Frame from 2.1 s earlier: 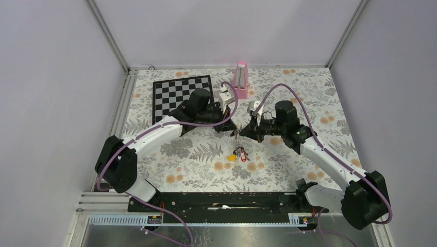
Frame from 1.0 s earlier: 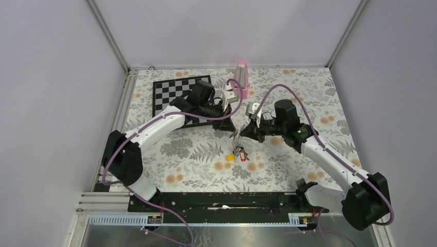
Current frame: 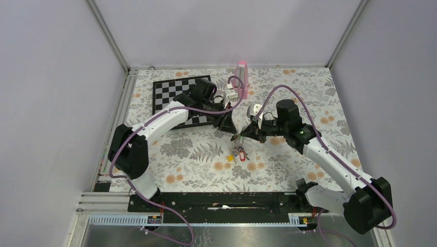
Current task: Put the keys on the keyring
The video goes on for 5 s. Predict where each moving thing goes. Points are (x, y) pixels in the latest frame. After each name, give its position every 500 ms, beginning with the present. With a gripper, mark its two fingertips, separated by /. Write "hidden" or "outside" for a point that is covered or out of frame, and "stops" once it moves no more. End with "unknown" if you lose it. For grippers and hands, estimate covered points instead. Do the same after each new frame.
key with black tag: (234, 137) (232, 153) (229, 158) (229, 158) (230, 157) (230, 157) (230, 156) (230, 154) stops
key with red tag: (242, 156) (241, 157) (238, 162) (239, 162) (239, 162) (238, 162) (238, 162) (237, 160) (236, 163) (235, 162) (234, 160)
key with yellow tag: (231, 158) (234, 158) (239, 163) (237, 162) (237, 162) (236, 162) (236, 162) (236, 162) (236, 164) (236, 164) (235, 161)
robot's left gripper: (235, 129)/(236, 132) (230, 117)/(229, 129) (234, 124)/(232, 134) (232, 126)/(230, 137) (233, 129)/(232, 137) (235, 134)/(235, 138) (236, 137)/(235, 137) (234, 134)/(234, 135) (235, 136)/(235, 136) (236, 136)/(236, 136) (235, 131)/(235, 134)

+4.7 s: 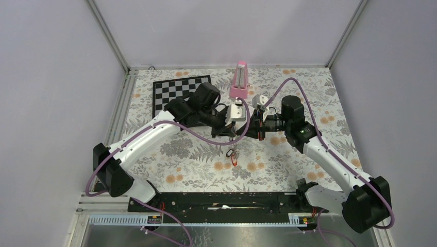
robot's left gripper: (235, 135)/(235, 136) (231, 124)/(231, 133) (233, 129)/(233, 130) (234, 131)/(234, 131) (235, 130)/(235, 135) (235, 127)/(235, 134) (237, 129)/(237, 132) (237, 132)/(237, 132) (232, 133)/(232, 133) stops
robot's right gripper: (236, 132)/(236, 132) (236, 130)/(236, 130) (236, 127)/(236, 127) (237, 127)/(237, 127) (237, 127)/(237, 127) (237, 128)/(237, 128) (237, 129)/(237, 129) (238, 129)/(239, 127) (240, 133)/(241, 124) (236, 136)/(237, 127) (235, 135)/(235, 130)

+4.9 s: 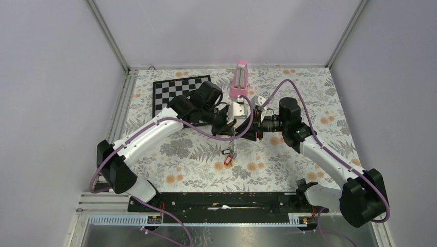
robot's left gripper: (234, 135)/(234, 135) (234, 134)/(234, 135) (229, 125)/(229, 133) (232, 131)/(233, 134) (233, 134)/(233, 134) (236, 134)/(236, 134) (235, 129)/(235, 135) (235, 127)/(234, 134) (237, 130)/(237, 131) stops

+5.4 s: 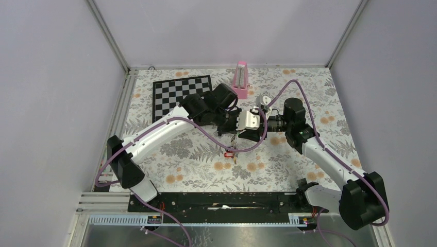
key with yellow tag: (235, 159) (234, 159) (234, 158) (238, 155) (240, 156) (246, 156) (241, 157) (240, 157) (238, 158) (235, 163) (234, 159)
robot's left gripper: (236, 133)/(236, 133) (237, 133)/(236, 134) (229, 120)/(230, 132) (236, 127)/(236, 131) (237, 130)/(237, 130) (239, 132)/(239, 133) (238, 127)/(238, 133) (239, 130)/(239, 131) (238, 130)/(238, 130) (236, 134)/(236, 134) (236, 134)/(236, 134)
robot's right gripper: (238, 136)/(238, 129) (237, 133)/(237, 133) (239, 126)/(239, 126) (240, 126)/(240, 126) (240, 126)/(240, 126) (240, 127)/(240, 127) (241, 127)/(241, 127) (241, 128)/(241, 128) (242, 130)/(242, 126) (242, 133)/(243, 125) (239, 135)/(239, 129)

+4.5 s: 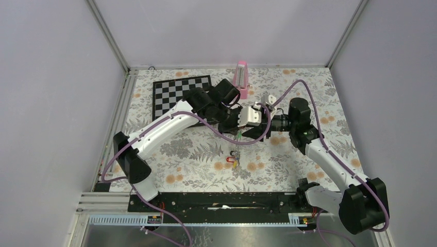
robot's right gripper: (242, 134)/(242, 125) (239, 134)/(239, 129) (238, 133)/(238, 130) (239, 132)/(239, 129) (239, 132)/(239, 129) (239, 129)/(239, 129) (241, 125)/(241, 125) stops

